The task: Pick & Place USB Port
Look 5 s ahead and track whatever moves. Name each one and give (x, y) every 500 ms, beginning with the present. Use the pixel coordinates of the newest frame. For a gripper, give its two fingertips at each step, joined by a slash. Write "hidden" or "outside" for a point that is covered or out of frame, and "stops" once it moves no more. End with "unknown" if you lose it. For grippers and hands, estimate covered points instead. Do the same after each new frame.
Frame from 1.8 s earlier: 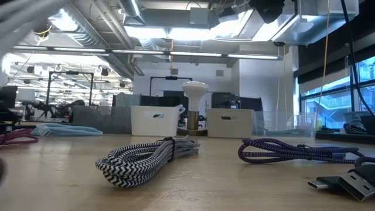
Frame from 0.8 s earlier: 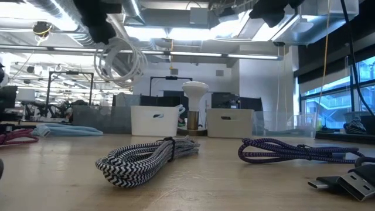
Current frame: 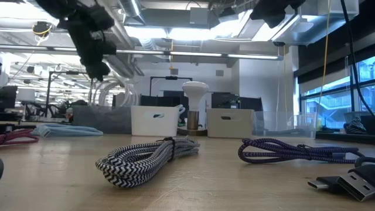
white coiled cable: (114, 100) (109, 112) (103, 119) (99, 119) stops
red coiled cable: (13, 137) (13, 137) (13, 137) (13, 137) (13, 137) (13, 137) (13, 137) (15, 137) (27, 134) (40, 132) (78, 109)
robot's left gripper: (101, 80)/(101, 80) (102, 106)/(102, 106) (105, 95)/(107, 99) (104, 61)/(108, 65) (76, 53)/(78, 48) (49, 80)/(42, 70) (49, 88)/(33, 77) (24, 113)/(33, 107) outside/(13, 121) outside/(1, 147) (113, 108)/(113, 108)
robot's right gripper: (255, 11)/(251, 18) (255, 10)/(251, 17) (256, 12)/(252, 19) (256, 12)/(252, 19) (256, 12)/(252, 19) (256, 12)/(252, 19) (255, 11)/(251, 18) (256, 12)/(252, 19) (261, 18)/(256, 24) (262, 19)/(257, 24) (252, 7)/(248, 12)

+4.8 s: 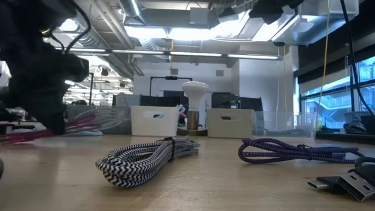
red coiled cable: (47, 131) (124, 77) (174, 30) (198, 11) (210, 6) (210, 6) (208, 6) (207, 7) (205, 7) stops
robot's left gripper: (60, 133)/(61, 133) (164, 64)/(164, 63) (178, 23)/(178, 22) outside outside outside outside stops
robot's right gripper: (254, 10)/(250, 15) (252, 6)/(248, 12) outside outside/(221, 1) (217, 3)/(217, 7) (212, 2)/(213, 6) (213, 3)/(213, 4) (214, 8)/(214, 9) (215, 4)/(215, 11) (203, 3)/(204, 10) (203, 8)/(203, 9)

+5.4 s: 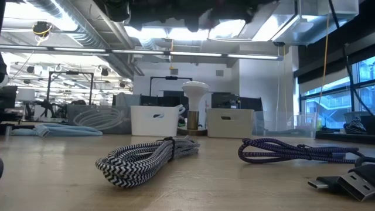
red coiled cable: (215, 7) (266, 21) (278, 32) (285, 54) (281, 84) (278, 102) (281, 115) (287, 127) (285, 131) stops
robot's left gripper: outside (195, 45)/(192, 34) (188, 66)/(188, 59) (169, 23)/(167, 14) (160, 8)/outside (160, 13)/(157, 3) stops
robot's right gripper: (211, 18)/(211, 19) (264, 29)/(265, 29) (280, 43)/(280, 43) (291, 64)/(291, 63) (286, 94)/(286, 93) (285, 107)/(285, 106) (283, 119)/(283, 118) (296, 133)/(296, 132) (286, 127)/(286, 125) (278, 92)/(280, 92) (311, 76)/(314, 85)

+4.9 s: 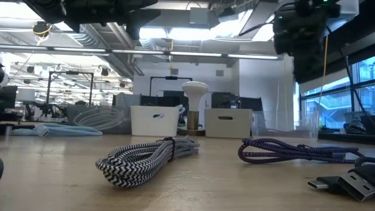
black bundled cable: hidden hidden hidden hidden (366, 147) (298, 110) (259, 81) (232, 75) (228, 102) (229, 117) hidden
robot's right gripper: (295, 75)/(297, 82) (341, 90)/(351, 100) (370, 127)/outside outside outside (288, 110)/(289, 110) (237, 65)/(237, 65) (229, 74)/(229, 74) (223, 103)/(224, 104) (227, 121)/(228, 121) (225, 115)/(231, 117)

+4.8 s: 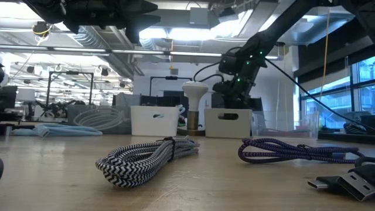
white coiled cable: hidden hidden hidden hidden hidden hidden hidden hidden (340, 46) (261, 43) (230, 38)
black USB cable with strap: (349, 179) (349, 179) (349, 179) (349, 179) (349, 179) (347, 179) (337, 175) (330, 173) stops
robot's left gripper: (160, 18)/(157, 8) (160, 18)/(157, 8) (160, 18)/(157, 8) (160, 18)/(157, 8) (160, 18)/(157, 8) (160, 17)/(157, 7) (160, 17)/(157, 7) (160, 18)/(157, 6) (160, 21)/(158, 11) (171, 54)/(171, 48) (171, 35)/(169, 26)
robot's right gripper: (225, 120)/(230, 122) (239, 86)/(244, 90) (326, 52)/(328, 64) outside outside outside outside outside (330, 46)/(330, 46) (241, 37)/(241, 37) (195, 16)/(195, 16)

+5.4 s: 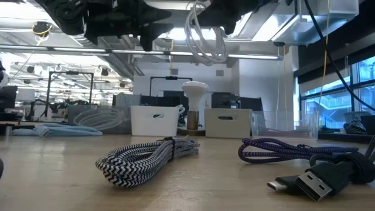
white coiled cable: (206, 34) (202, 33) (203, 33) (203, 33) (204, 32) (185, 35) (161, 38) (125, 55) (103, 72) (102, 87) (101, 102)
robot's left gripper: (173, 25)/(171, 15) (178, 24)/(175, 9) (192, 24)/(188, 8) (196, 20)/(193, 5) (202, 27)/(202, 20) (201, 24)/(201, 23) (163, 24)/(163, 23) (116, 32)/(116, 31) (108, 63)/(108, 62) (104, 73)/(105, 72) (105, 89)/(105, 88)
robot's right gripper: (193, 24)/(193, 24) (191, 22)/(191, 22) (191, 25)/(191, 25) (191, 25)/(191, 25) (193, 29)/(193, 29) (197, 29)/(198, 31) (244, 42)/(247, 44) (245, 38)/(248, 40) (244, 38)/(247, 40) (250, 43)/(252, 45) (249, 42)/(251, 44)

